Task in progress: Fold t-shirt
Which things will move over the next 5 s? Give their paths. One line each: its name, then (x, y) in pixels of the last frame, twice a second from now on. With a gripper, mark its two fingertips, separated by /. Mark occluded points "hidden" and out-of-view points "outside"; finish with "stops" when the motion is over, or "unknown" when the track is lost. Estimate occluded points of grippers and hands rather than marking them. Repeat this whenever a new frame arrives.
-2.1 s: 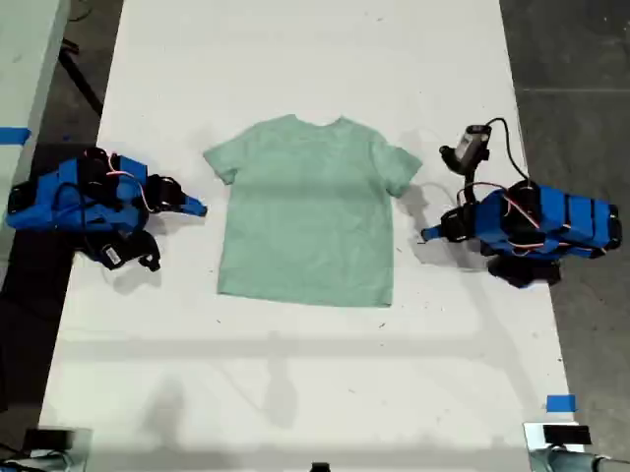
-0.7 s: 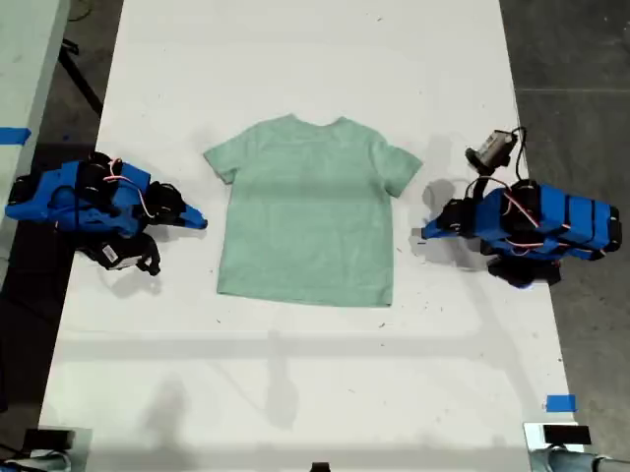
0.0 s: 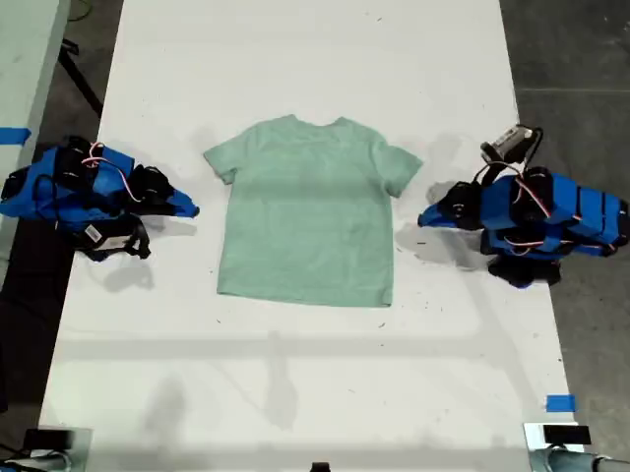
robot's left gripper: (195, 216)/(196, 216) (188, 170)/(189, 169) (189, 134)/(210, 129) (195, 134)/(216, 129) (200, 138)/(221, 133) (202, 138)/(223, 134) (203, 138)/(224, 133) (203, 140)/(224, 136) (205, 146)/(227, 142) (216, 156)/(238, 154) (224, 149)/(228, 149)
robot's right gripper: (421, 222)/(421, 222) (424, 166)/(424, 166) (438, 135)/(411, 129) (439, 148)/(411, 147) (432, 165)/(413, 166) (425, 154)/(423, 154) (390, 127)/(389, 127) (337, 170)/(336, 170) (357, 144)/(339, 143) (375, 148)/(362, 148) (386, 164)/(375, 163)

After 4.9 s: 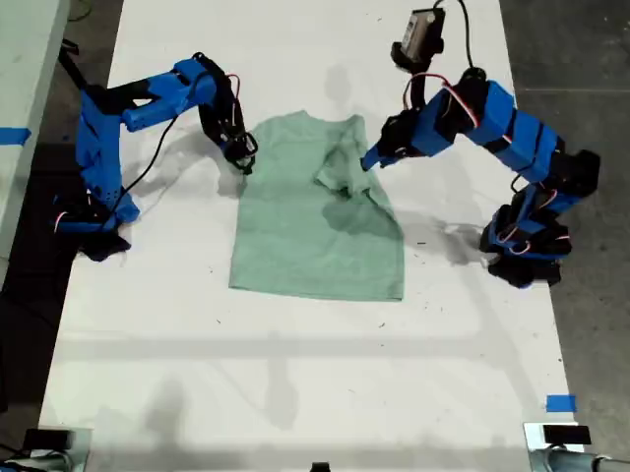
robot's left gripper: (224, 151)/(231, 150) (232, 126)/(234, 126) (285, 137)/(287, 137) (314, 138)/(333, 135) (266, 163)/(288, 167) (234, 203)/(256, 211) (237, 211)/(259, 218) stops
robot's right gripper: (381, 163)/(370, 163) (398, 169)/(389, 168) (399, 174)/(390, 173) (404, 197)/(395, 196) (425, 225)/(404, 226) (431, 238)/(407, 242) (424, 246)/(401, 250) (417, 248)/(395, 252) (397, 242)/(397, 242) (391, 234)/(390, 234) (335, 244)/(335, 244)

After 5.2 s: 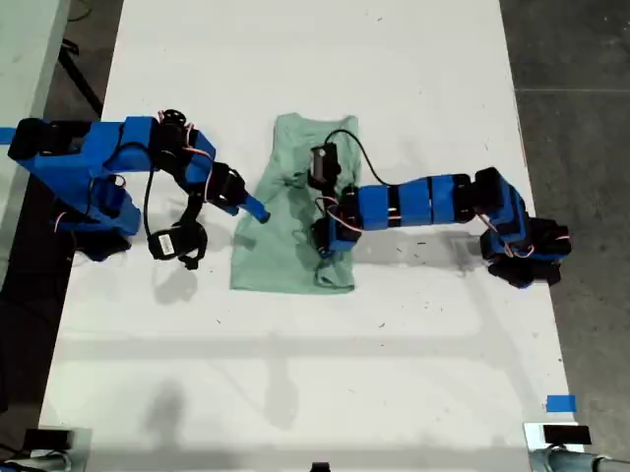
mint green t-shirt: (299, 207) (296, 208) (295, 208) (293, 209) (286, 210) (289, 212) (297, 218) stops
robot's left gripper: (240, 214)/(261, 221) (224, 224)/(246, 231) (215, 239)/(237, 244) (225, 241)/(232, 243) (215, 233)/(216, 233) (255, 230)/(256, 230) (286, 261)/(293, 264) (266, 206)/(290, 211) (210, 224)/(232, 230) (228, 267)/(250, 277) (236, 286)/(259, 296)
robot's right gripper: (327, 254)/(327, 254) (339, 242)/(317, 246) (344, 234)/(326, 237) (345, 234)/(326, 237) (346, 235)/(328, 238) (350, 233)/(332, 236) (367, 228)/(349, 230) (384, 224)/(366, 225) (397, 239)/(375, 241) (365, 273)/(340, 276) (348, 289)/(324, 293)

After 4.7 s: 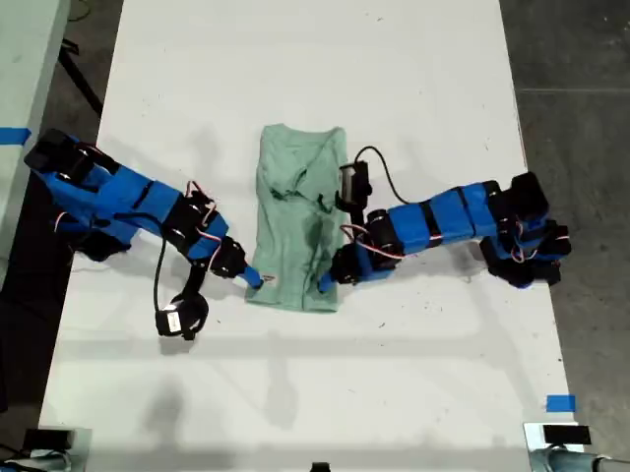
mint green t-shirt: (299, 218) (299, 218) (299, 218) (299, 218) (293, 229) (287, 236) (296, 205) (298, 194) (300, 191) stops
robot's left gripper: (231, 276)/(254, 287) (238, 289)/(261, 300) (247, 291)/(264, 298) (253, 293)/(254, 294) (245, 309)/(246, 310) (240, 305)/(241, 305) (260, 220)/(261, 221) (262, 164)/(263, 164) (264, 151)/(284, 153) (217, 115)/(242, 110) (195, 163)/(195, 162)
robot's right gripper: (355, 280)/(331, 284) (347, 292)/(325, 297) (336, 294)/(322, 297) (331, 294)/(330, 295) (337, 310)/(335, 310) (328, 302)/(326, 303) (320, 229)/(319, 229) (329, 177)/(328, 177) (337, 152)/(310, 151) (381, 125)/(361, 122) (432, 183)/(430, 183)

